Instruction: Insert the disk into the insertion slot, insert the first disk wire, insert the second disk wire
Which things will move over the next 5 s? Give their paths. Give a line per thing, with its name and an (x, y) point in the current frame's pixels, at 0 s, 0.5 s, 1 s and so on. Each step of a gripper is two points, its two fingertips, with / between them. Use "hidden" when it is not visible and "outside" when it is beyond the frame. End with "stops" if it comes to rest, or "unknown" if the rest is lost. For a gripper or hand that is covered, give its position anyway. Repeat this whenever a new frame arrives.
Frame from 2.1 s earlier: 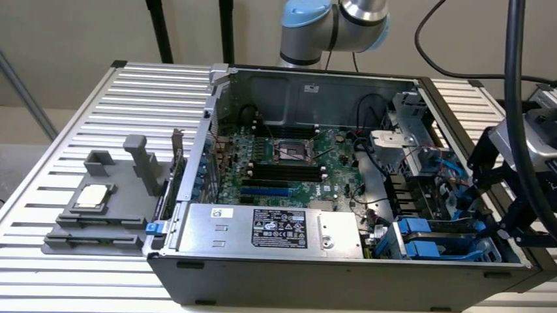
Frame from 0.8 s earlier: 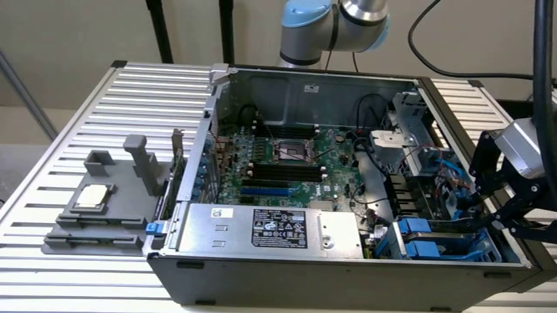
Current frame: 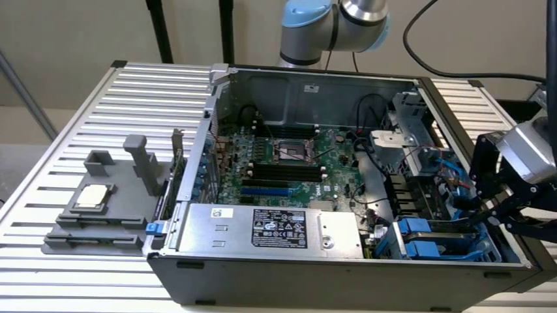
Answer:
black robot gripper: (455, 203)/(466, 223) (453, 204)/(462, 221) (451, 204)/(458, 219) (448, 205)/(454, 218) (443, 208)/(449, 218) (445, 209)/(451, 219) (447, 210)/(452, 220) (447, 210)/(453, 220) (446, 210)/(452, 220) stops

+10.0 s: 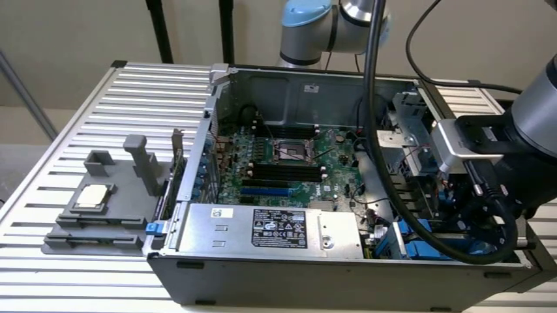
black robot gripper: (437, 214)/(442, 223) (437, 214)/(442, 224) (439, 211)/(445, 222) (444, 205)/(451, 216) (448, 198)/(454, 208) (450, 195)/(456, 207) (451, 193)/(458, 209) (451, 193)/(458, 209) (451, 193)/(458, 209) (451, 191)/(460, 210) (450, 188)/(464, 212)

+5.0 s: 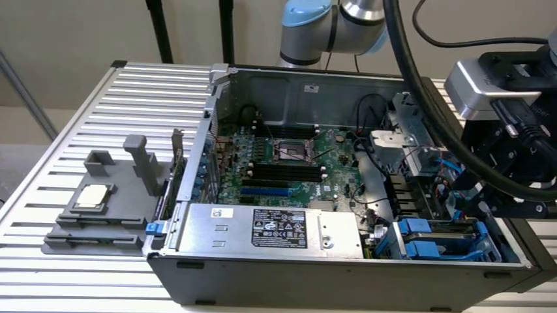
black robot gripper: (450, 188)/(464, 212) (448, 190)/(462, 212) (446, 192)/(461, 212) (443, 193)/(459, 211) (443, 194)/(458, 210) (443, 195)/(456, 209) (443, 196)/(455, 207) (443, 196)/(453, 206) (442, 198)/(451, 207) (439, 203)/(446, 211) (437, 207)/(443, 215)

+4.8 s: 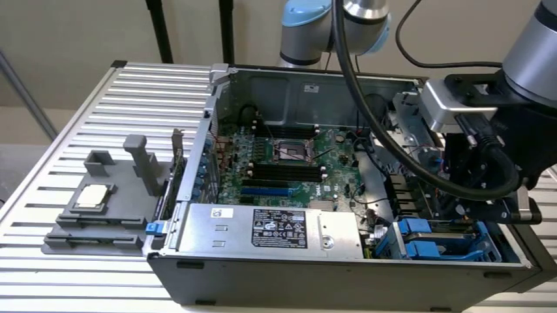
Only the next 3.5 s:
black robot gripper: (438, 206)/(444, 214) (436, 208)/(441, 216) (434, 210)/(440, 218) (433, 213)/(438, 220) (433, 215)/(438, 223) (431, 217)/(437, 224) stops

